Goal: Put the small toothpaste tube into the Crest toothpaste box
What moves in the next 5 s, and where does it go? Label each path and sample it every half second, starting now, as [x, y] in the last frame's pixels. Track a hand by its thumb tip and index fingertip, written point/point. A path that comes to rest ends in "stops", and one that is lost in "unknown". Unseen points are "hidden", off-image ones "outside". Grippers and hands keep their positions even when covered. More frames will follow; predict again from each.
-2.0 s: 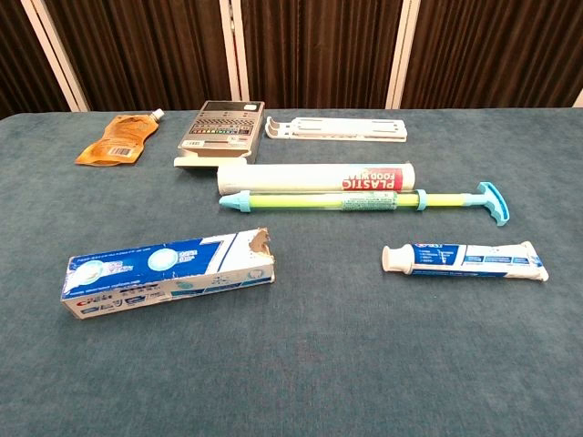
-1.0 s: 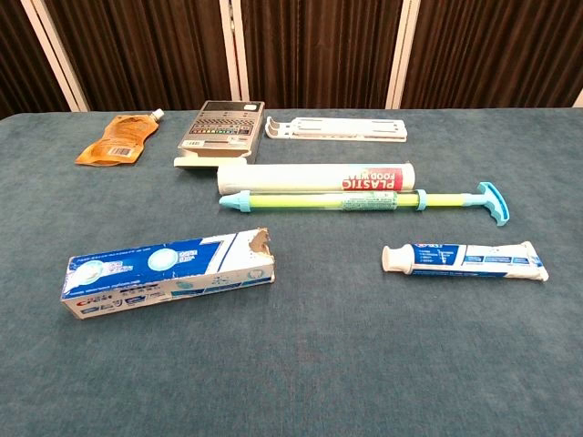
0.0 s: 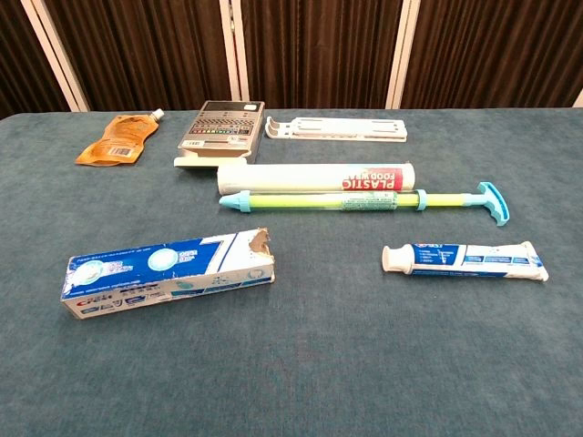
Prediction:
Crest toothpaste box: [170, 272] [170, 272] [170, 272] [170, 272] [175, 269] [189, 263] [198, 256] [187, 254] [187, 254] [189, 255] [189, 248]
left robot hand: outside [19, 299]/[45, 218] [67, 320]/[89, 242] [102, 318]/[118, 245] [132, 309]/[142, 242] [157, 301]/[163, 240] [164, 279]/[169, 226] [152, 275]/[157, 222] [153, 284]/[162, 223] [169, 288]/[174, 237] [165, 275]/[171, 228]

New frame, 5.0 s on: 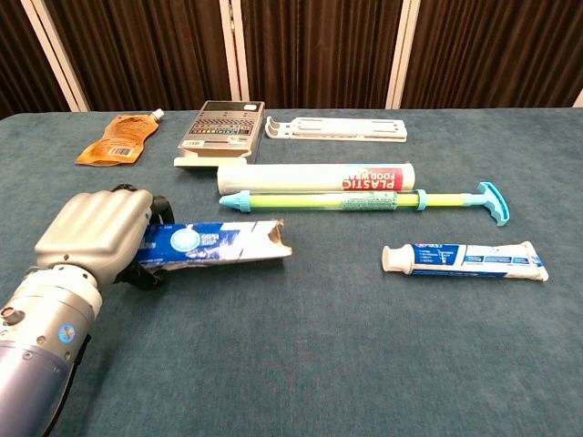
Crest toothpaste box: [189, 248] [163, 215] [144, 152] [36, 22] [6, 9] [16, 18] [17, 17] [20, 21] [24, 29] [31, 43] [43, 64]
blue and white toothpaste tube: [465, 260] [465, 260] [465, 260] [465, 260] [465, 260] [465, 260] [465, 260] [469, 262] [478, 256] [487, 215] [502, 118]
left robot hand: [165, 275]/[171, 228] [140, 243]/[138, 197] [130, 178]/[121, 132] [38, 35]/[32, 5] outside outside outside outside outside outside [1, 113]/[27, 84]
right robot hand: outside outside outside outside [540, 260]/[492, 202] [491, 270]/[450, 215] [488, 276]/[451, 222] [496, 282]/[462, 231] [499, 273]/[473, 231] [513, 224]/[498, 194] [547, 116]/[532, 84]

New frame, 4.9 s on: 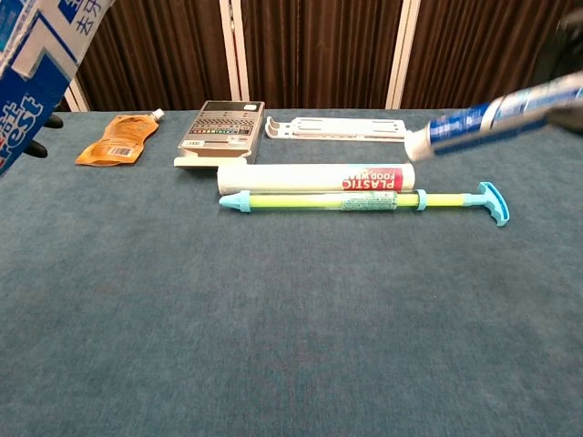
Crest toothpaste box: [39, 60] [58, 82] [76, 97] [109, 98] [125, 85] [123, 81] [127, 90] [134, 96] [147, 101] [178, 105] [201, 102]
left robot hand: [0, 105]/[23, 77] [7, 146]/[46, 112] [24, 155]/[62, 122] [62, 154]/[95, 118] [80, 143]/[111, 104] [95, 138]/[119, 98] [102, 148]/[122, 103] [109, 154]/[128, 108] [119, 158]/[139, 111] [147, 163]/[165, 114] [169, 161]/[188, 111]

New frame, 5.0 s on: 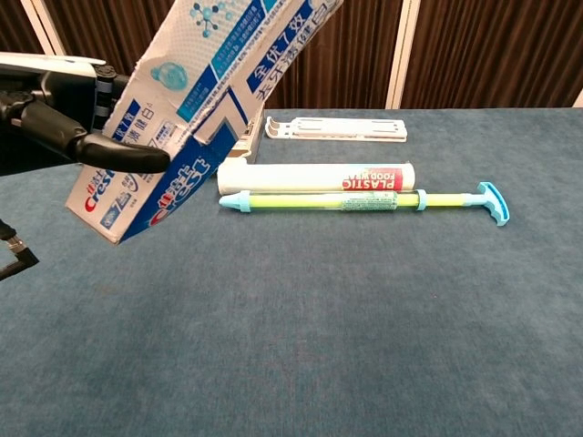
Crest toothpaste box: [201, 102] [210, 100] [215, 101] [228, 105] [256, 100] [279, 99] [283, 94] [268, 72] [239, 52] [160, 40] [45, 22]
left robot hand: [169, 161]/[188, 111] [178, 160]/[196, 110] [187, 160]/[204, 108] [198, 165]/[217, 111] [221, 160]/[238, 108] [239, 160]/[255, 109] [237, 152]/[253, 104] [220, 117]/[233, 78] [203, 83]/[210, 48] [165, 50]/[173, 18] outside

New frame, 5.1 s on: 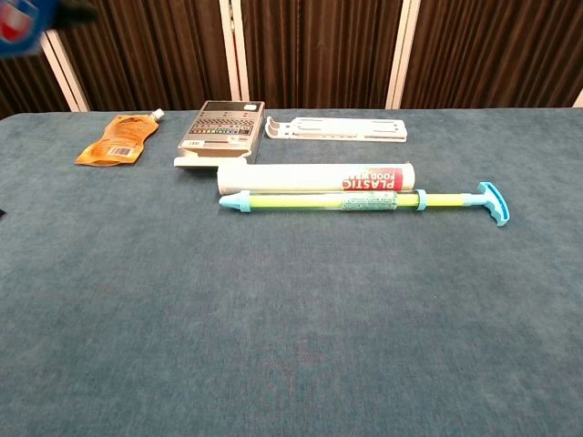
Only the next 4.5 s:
Crest toothpaste box: [22, 18] hidden hidden [21, 27] [111, 152] [158, 222] [163, 253] [164, 269] stops
left robot hand: outside outside outside outside [133, 231]/[136, 187] [137, 238]/[140, 196] [143, 269]/[148, 228] [122, 280]/[142, 215] [69, 239]/[93, 159] outside

